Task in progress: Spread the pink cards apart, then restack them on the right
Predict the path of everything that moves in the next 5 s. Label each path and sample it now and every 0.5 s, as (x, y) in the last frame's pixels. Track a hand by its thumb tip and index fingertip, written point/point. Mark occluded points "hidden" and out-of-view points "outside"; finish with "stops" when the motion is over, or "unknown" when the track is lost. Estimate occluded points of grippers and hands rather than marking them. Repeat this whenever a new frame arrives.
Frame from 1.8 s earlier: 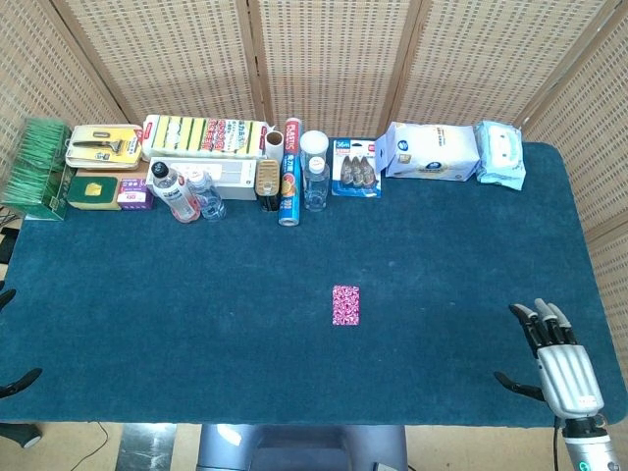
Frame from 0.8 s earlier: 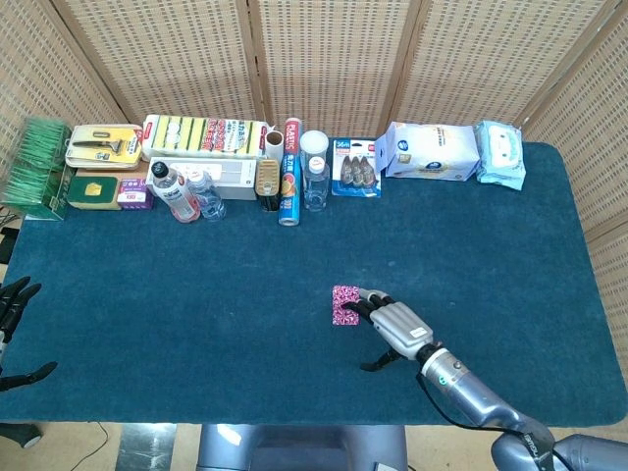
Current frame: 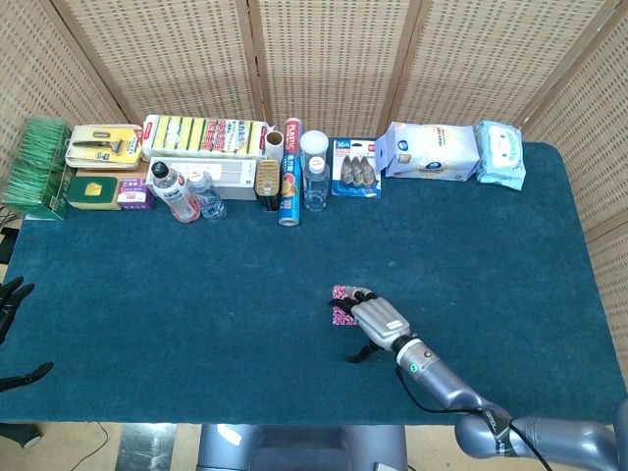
pink patterned card: (345, 305) (352, 302) (367, 293) (382, 284) (394, 278) stops
pink patterned card: (345, 305) (349, 303) (355, 299) (358, 297) (358, 297) (358, 297) (361, 298) (370, 301) (387, 305) stops
right robot hand: (346, 359)/(329, 302) (350, 357)/(334, 303) (362, 347)/(349, 294) (377, 331)/(368, 279) (385, 320)/(378, 268) (361, 333)/(354, 282) (355, 346)/(345, 299) (371, 351)/(360, 306) (390, 355)/(379, 311) stops

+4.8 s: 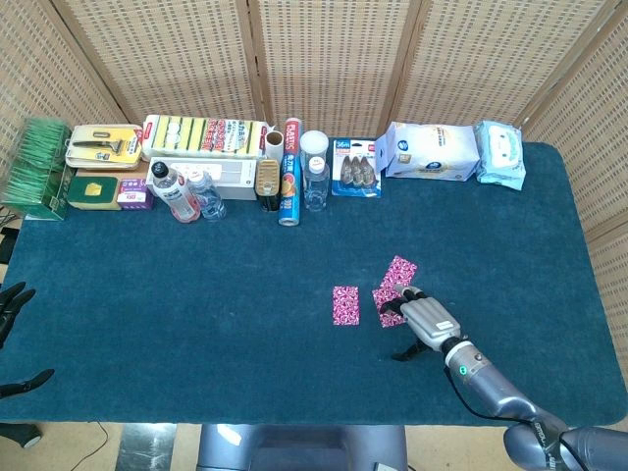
pink patterned card: (389, 307) (389, 307) (389, 312) (385, 326) stops
right robot hand: (392, 357)/(380, 311) (395, 356)/(385, 311) (396, 367)/(383, 321) (393, 379)/(376, 332) (395, 358)/(379, 303) (390, 354)/(378, 300) (390, 354)/(380, 299) (390, 355)/(380, 300) (387, 354)/(378, 301) stops

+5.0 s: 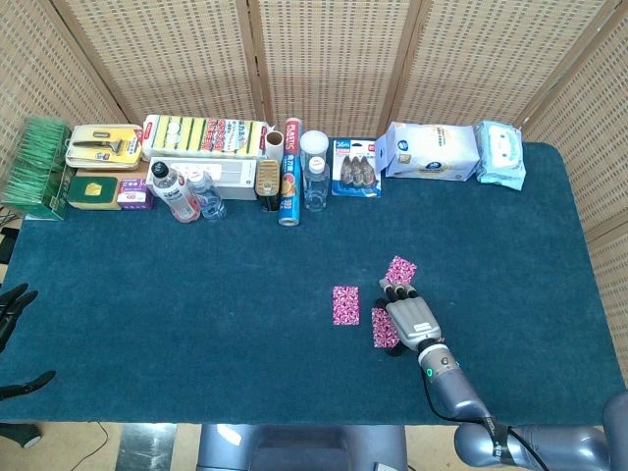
pink patterned card: (386, 328) (386, 329) (387, 317) (396, 286) (397, 277) stops
right robot hand: (387, 351)/(376, 304) (388, 350)/(375, 305) (389, 339)/(379, 294) (396, 306)/(393, 264) (394, 295)/(392, 256) (395, 295)/(395, 256) (396, 295)/(397, 257) (394, 295)/(394, 257) (397, 295)/(397, 254) stops

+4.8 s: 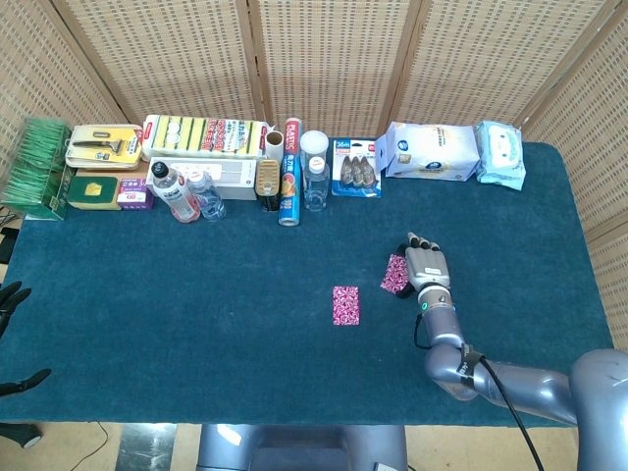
right robot hand: (396, 294)/(397, 251) (390, 297)/(389, 252) (362, 316)/(355, 270) (346, 327)/(336, 279) (347, 329)/(338, 278) (350, 331)/(339, 278) (350, 331)/(340, 278) (349, 331)/(339, 280) (347, 330)/(338, 285) (346, 330)/(338, 287) (352, 324)/(344, 282)

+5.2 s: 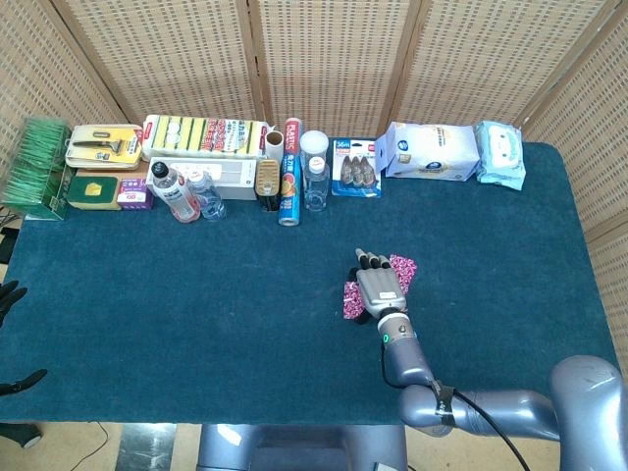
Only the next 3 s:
pink patterned card: (357, 300) (378, 287) (396, 277) stops
right robot hand: (355, 320)/(348, 279) (375, 306)/(372, 265) (393, 295)/(392, 255) (396, 295)/(397, 255) (394, 293)/(395, 252) (394, 293)/(396, 249) (394, 293)/(395, 244)

